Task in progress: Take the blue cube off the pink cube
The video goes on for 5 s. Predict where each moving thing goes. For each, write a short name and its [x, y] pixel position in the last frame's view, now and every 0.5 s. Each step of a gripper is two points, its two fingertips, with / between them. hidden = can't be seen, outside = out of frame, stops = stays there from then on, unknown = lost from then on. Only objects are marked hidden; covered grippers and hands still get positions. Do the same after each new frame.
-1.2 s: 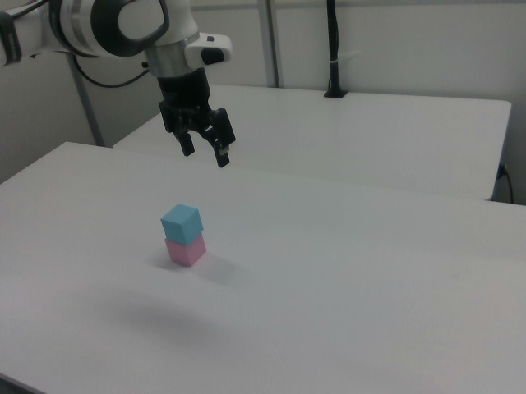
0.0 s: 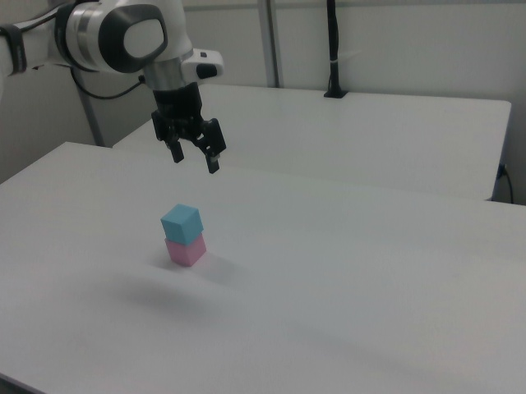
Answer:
blue cube: [182, 224] [182, 224] [182, 224] [182, 224] [191, 221] [206, 217] [225, 219] [251, 235] [277, 251] stops
black robot gripper: [178, 160]/[214, 171] [169, 182]/[202, 193] [165, 196]/[197, 206] [163, 208]/[193, 218] [172, 210]/[200, 221] [190, 206]/[215, 217] [210, 209]/[233, 220] [234, 225]/[260, 234] [258, 241]/[287, 249] [235, 204]/[266, 214] [209, 165]/[242, 176]

